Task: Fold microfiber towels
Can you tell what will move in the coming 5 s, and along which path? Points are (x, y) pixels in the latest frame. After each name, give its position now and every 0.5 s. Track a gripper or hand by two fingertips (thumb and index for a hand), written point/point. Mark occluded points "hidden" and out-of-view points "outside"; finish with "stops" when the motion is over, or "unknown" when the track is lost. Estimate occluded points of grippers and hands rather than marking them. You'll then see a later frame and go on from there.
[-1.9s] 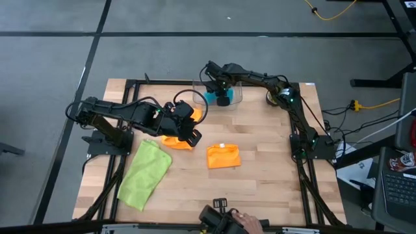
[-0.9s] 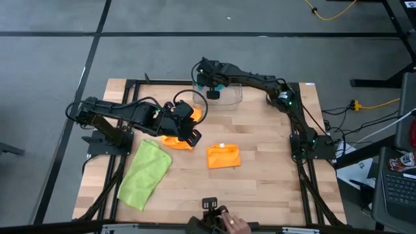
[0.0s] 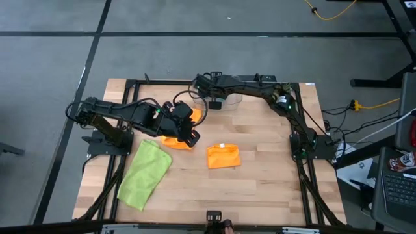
operator's hand: (223, 233)/(228, 226) (221, 233)/(225, 227) (221, 233)/(225, 225) (224, 231)/(228, 221) (230, 225)/(233, 214) (231, 217)/(232, 208) (228, 218)/(228, 209) (224, 226)/(224, 218) (224, 232)/(225, 225) stops
robot's right gripper: (214, 90)/(214, 90) (211, 90)/(211, 89) (211, 92)/(212, 88) (216, 91)/(215, 83) (218, 85)/(219, 79) (214, 84)/(214, 83) (213, 84)/(213, 83) (210, 97)/(210, 97) (211, 103)/(211, 103) stops

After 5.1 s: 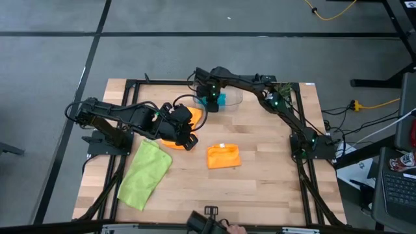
operator's hand: (226, 231)/(224, 222) (230, 231)/(231, 223) (235, 231)/(237, 223) (241, 231)/(243, 222) outside outside outside outside outside outside outside
robot's left gripper: (191, 122)/(193, 125) (191, 123)/(193, 125) (191, 123)/(193, 125) (191, 123)/(193, 125) (191, 123)/(193, 126) (191, 121)/(193, 123) (196, 124)/(198, 127) (199, 125)/(204, 131) (203, 132)/(207, 138) (217, 145)/(221, 151) (216, 154)/(220, 159)
robot's right gripper: (210, 103)/(210, 103) (216, 100)/(216, 100) (220, 105)/(220, 104) (223, 95)/(224, 95) (233, 85)/(233, 84) (252, 104)/(253, 104) (244, 134)/(244, 134) (237, 144)/(238, 142) (230, 144)/(232, 139) (231, 145)/(233, 140) (238, 163)/(234, 156)

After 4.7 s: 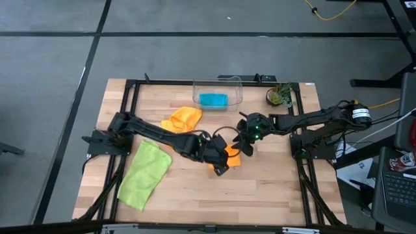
folded orange towel: (223, 156) (223, 156) (223, 156) (222, 154) (221, 152) (220, 148) (219, 145) (218, 141) (219, 115) (218, 107) (221, 84)
robot's left gripper: (218, 151)/(222, 157) (213, 151)/(218, 156) (204, 132)/(210, 136) (198, 128)/(204, 133) (191, 137)/(197, 143) (180, 140)/(184, 147) (175, 142)/(180, 149) (175, 143)/(179, 150) (176, 139)/(181, 146) (177, 139)/(181, 146) (177, 134)/(183, 141)
robot's right gripper: (232, 148)/(233, 142) (239, 169)/(235, 160) (236, 173)/(232, 164) (225, 169)/(223, 160) (223, 162)/(223, 154) (222, 151)/(223, 149) (220, 152)/(221, 151) (218, 142)/(218, 141) (221, 115)/(221, 114) (222, 104)/(222, 104) (225, 85)/(225, 84)

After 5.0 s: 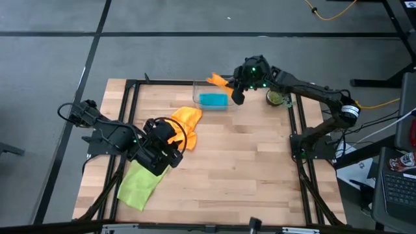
folded orange towel: (221, 84) (220, 80) (219, 86) (216, 93) (216, 98) stops
operator's hand: outside (251, 231)/(251, 224) (245, 232)/(244, 224) (240, 231)/(239, 223) (238, 233)/(240, 227) outside outside outside outside outside outside
robot's left gripper: (177, 134)/(183, 141) (179, 128)/(184, 135) (179, 128)/(184, 135) (179, 129)/(184, 135) (178, 129)/(183, 135) (178, 130)/(183, 136) (177, 136)/(181, 143) (178, 141)/(183, 148) (173, 162)/(178, 167) (164, 173)/(171, 176) (164, 175)/(171, 177)
robot's right gripper: (225, 85)/(225, 84) (222, 80)/(222, 80) (219, 87)/(219, 86) (215, 95)/(215, 92) (215, 104)/(215, 94) (209, 96)/(212, 86) (209, 112)/(213, 103) (215, 135)/(217, 125) (238, 157)/(236, 145) (259, 176)/(257, 164) (261, 182)/(261, 172)

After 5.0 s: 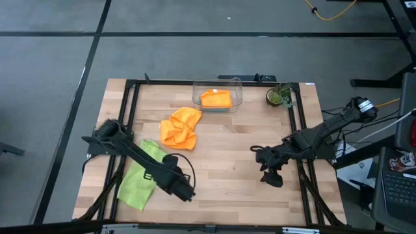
green towel: (144, 174) (144, 174) (144, 174) (144, 174) (144, 174) (144, 174) (149, 175) (157, 177) stops
robot's left gripper: (164, 175)/(171, 177) (151, 191)/(158, 193) (146, 197)/(151, 197) (142, 206)/(148, 207) (139, 208)/(149, 210) (142, 207)/(150, 209) (158, 210)/(166, 213) (181, 196)/(188, 198) (180, 196)/(187, 198) (179, 194)/(185, 196) (180, 196)/(188, 198)

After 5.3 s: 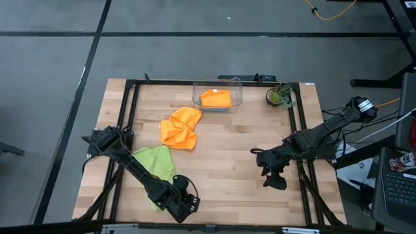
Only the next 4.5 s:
green towel: (157, 177) (157, 177) (157, 177) (157, 180) (157, 183) (159, 176) (159, 176) (160, 177) (162, 178) (172, 175)
robot's left gripper: (185, 198)/(193, 201) (177, 196)/(185, 199) (175, 195)/(183, 198) (173, 203)/(181, 206) (166, 205)/(171, 212) (175, 194)/(179, 201) (168, 184)/(177, 187) (157, 183)/(165, 186) (163, 187)/(171, 188) (176, 175)/(181, 179)

